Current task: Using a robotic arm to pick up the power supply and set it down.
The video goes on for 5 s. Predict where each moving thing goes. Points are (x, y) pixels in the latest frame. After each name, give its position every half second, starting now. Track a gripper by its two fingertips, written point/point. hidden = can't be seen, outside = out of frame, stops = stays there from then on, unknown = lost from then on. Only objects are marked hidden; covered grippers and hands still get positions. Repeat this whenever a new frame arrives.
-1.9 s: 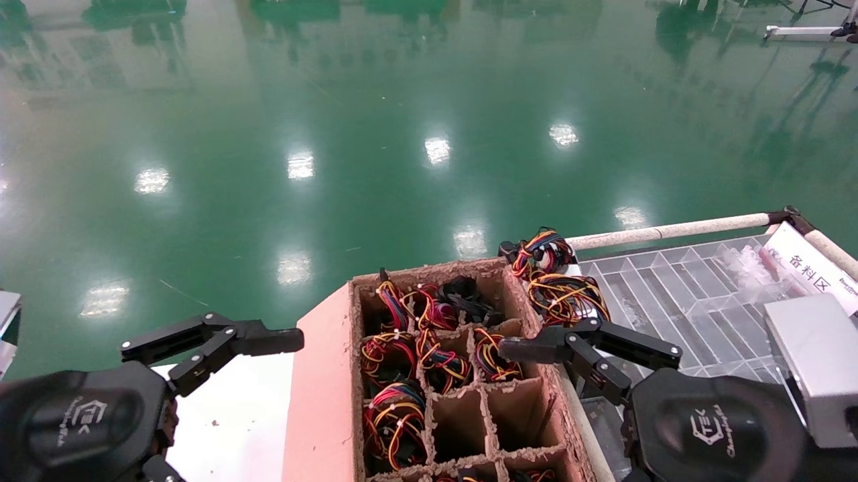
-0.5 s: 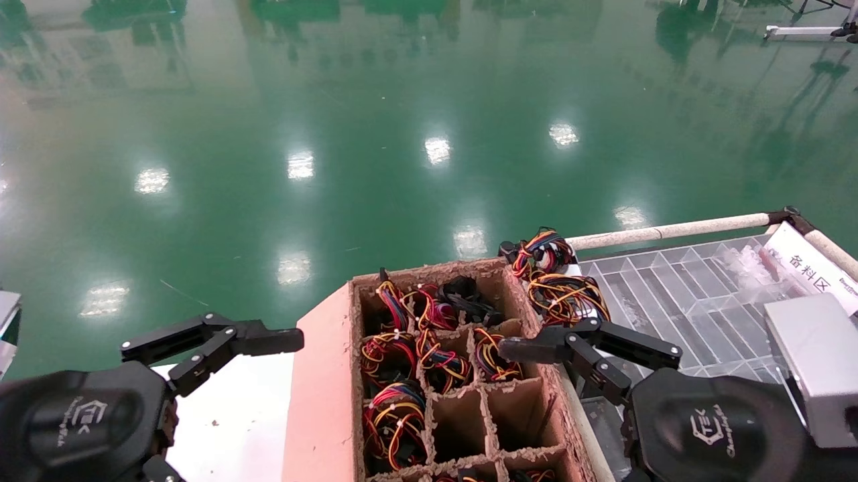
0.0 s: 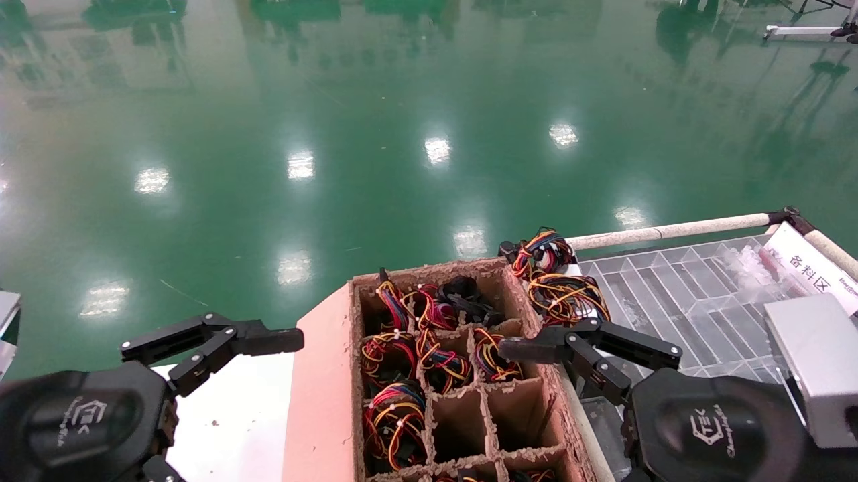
grey power supply with coloured cables: (445, 374) (445, 374) (445, 374) (445, 374) (445, 374) (445, 374) (445, 374) (445, 374) (445, 374) (442, 328) (478, 252)
robot's left gripper: outside/(300, 338) outside/(301, 338) (304, 475)/(305, 342) (319, 443)/(318, 361) (326, 413)/(325, 384) (327, 402)/(327, 395) (327, 403)/(327, 393) (325, 419)/(325, 379) (314, 455)/(314, 353) (301, 481)/(303, 340) outside/(300, 337)
robot's right gripper: outside/(507, 381) outside/(507, 381) outside/(508, 380) (507, 417)/(518, 331) (482, 401)/(492, 336) (448, 400)/(455, 340) (445, 394)/(451, 348) (444, 378)/(448, 355) (444, 363)/(445, 358) (450, 294)/(451, 291) (506, 186)/(507, 182)

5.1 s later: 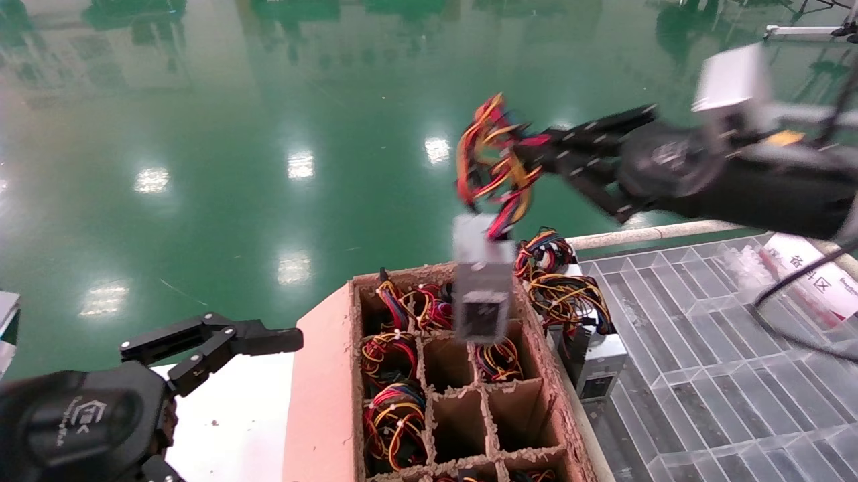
grey power supply with coloured cables: (487, 236) (669, 186) (683, 296) (675, 348) (647, 371) (618, 384) (620, 378) (623, 374) (618, 383) (616, 386) (623, 360)
robot's right gripper: (529, 167)/(530, 163) (719, 114)/(721, 109) (760, 223)/(761, 219) (719, 288)/(720, 284) (670, 335)/(671, 332) (645, 340)/(645, 336) (649, 324)/(650, 321) (657, 315)/(658, 312) (648, 332)/(649, 329) (634, 353)/(635, 350) (656, 307)/(658, 304)

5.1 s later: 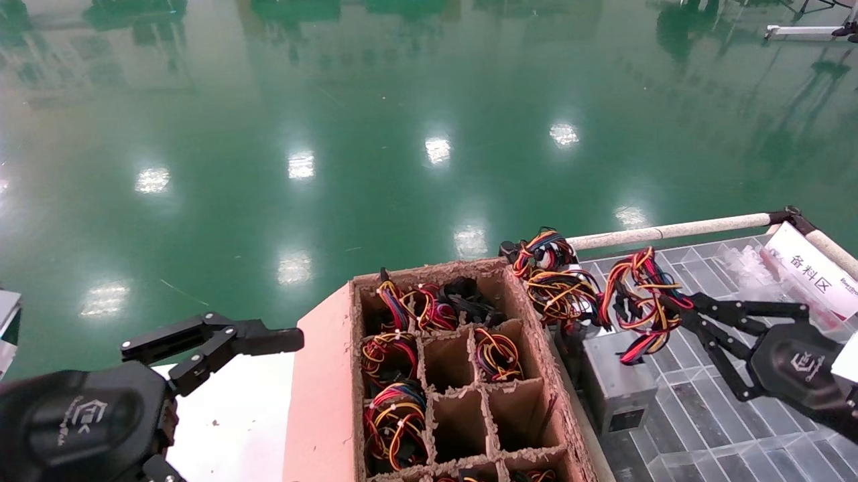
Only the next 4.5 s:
grey power supply with coloured cables: (625, 352) (629, 349) (634, 345) (629, 357) (623, 368) (631, 379) (632, 389) (618, 399) (615, 408) (615, 408)
robot's right gripper: (657, 308)/(659, 305) (667, 304)/(669, 301) (668, 295)/(671, 293) (643, 311)/(645, 309) (652, 335)/(655, 333) (679, 343)/(682, 341) (683, 348)/(688, 345) (678, 344)/(697, 330) (660, 334)/(694, 302) (614, 342)/(642, 285)

